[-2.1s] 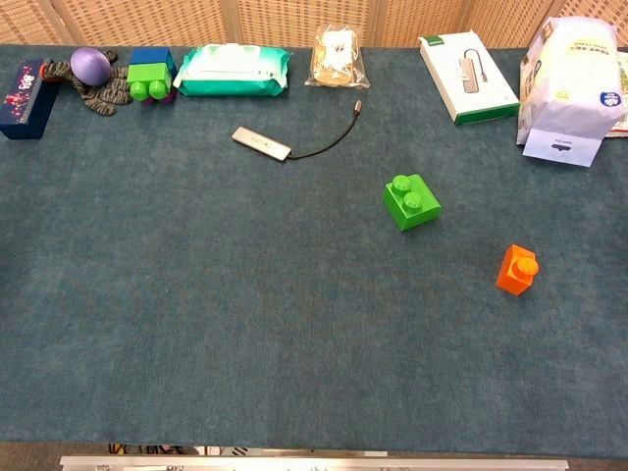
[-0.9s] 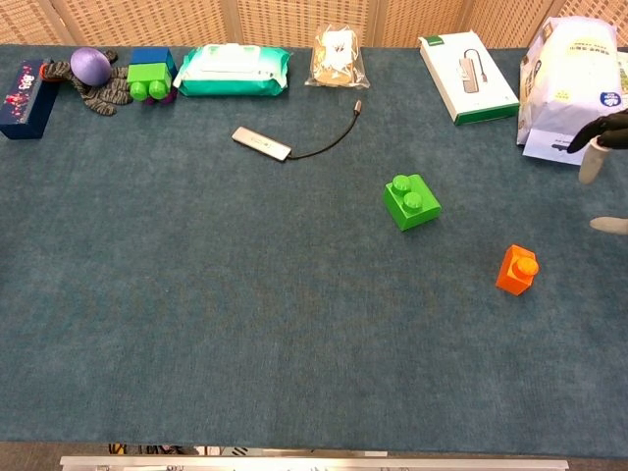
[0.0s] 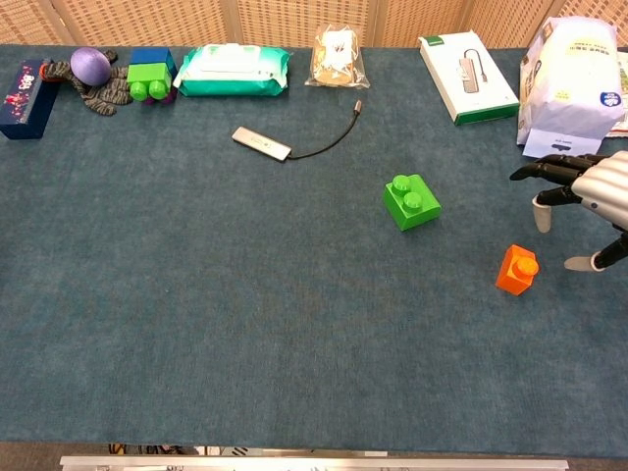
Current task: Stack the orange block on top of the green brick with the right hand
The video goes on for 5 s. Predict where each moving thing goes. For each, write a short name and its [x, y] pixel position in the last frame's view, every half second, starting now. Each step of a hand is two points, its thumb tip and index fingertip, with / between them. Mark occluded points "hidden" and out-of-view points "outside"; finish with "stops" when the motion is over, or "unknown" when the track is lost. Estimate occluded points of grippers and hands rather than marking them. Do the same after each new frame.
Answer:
orange block: [517, 270] [517, 270] [517, 270] [517, 270] [517, 270] [518, 271] [517, 267] [505, 218] [475, 159] [444, 144] [421, 143]
right robot hand: [567, 264]/[544, 230] [553, 267]/[525, 234] [545, 271]/[514, 240] [538, 276]/[508, 247] [534, 280]/[506, 252] [530, 282]/[509, 257] [530, 280]/[511, 254] [517, 232]/[500, 204] [484, 172]/[472, 145] [451, 156]/[441, 130] [427, 153]/[417, 128]

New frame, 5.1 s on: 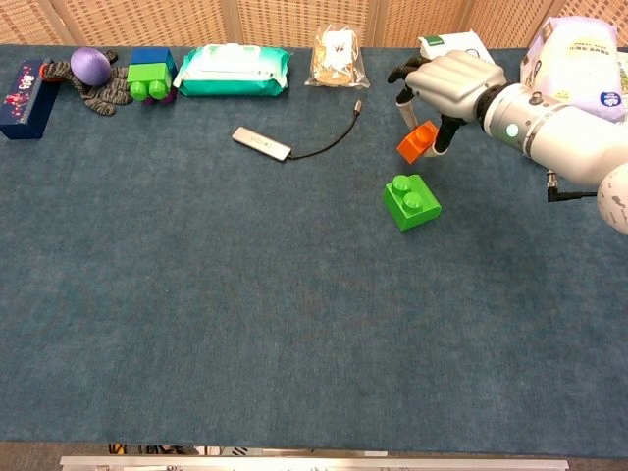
orange block: [418, 142] [415, 154] [421, 168] [447, 189] [456, 213] [453, 211] [416, 214] [410, 226] [414, 234] [417, 237] [418, 238]
green brick: [411, 202] [414, 205] [420, 212] [429, 232] [422, 251] [419, 256] stops
right robot hand: [424, 152]/[414, 128] [421, 165]/[411, 142] [427, 179]/[416, 157] [453, 201]/[439, 178] [463, 225]/[447, 201] [466, 225]/[447, 198] [430, 226]/[408, 201] [422, 238]/[402, 213] [423, 245]/[404, 222] [426, 248]/[407, 226] [427, 249]/[408, 227]

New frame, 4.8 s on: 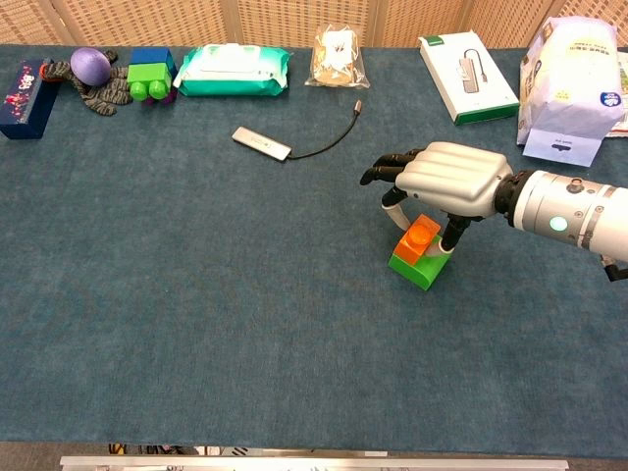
orange block: [417, 239] [420, 236] [420, 238] [413, 252] stops
right robot hand: [426, 250]/[407, 229] [430, 247]/[410, 225] [433, 244]/[405, 218] [436, 240]/[382, 199] [426, 235]/[371, 191] [424, 237]/[367, 196] [418, 234]/[361, 190] [415, 243]/[358, 199] [417, 233]/[359, 186] [472, 186]/[422, 123] [532, 157]/[492, 83]

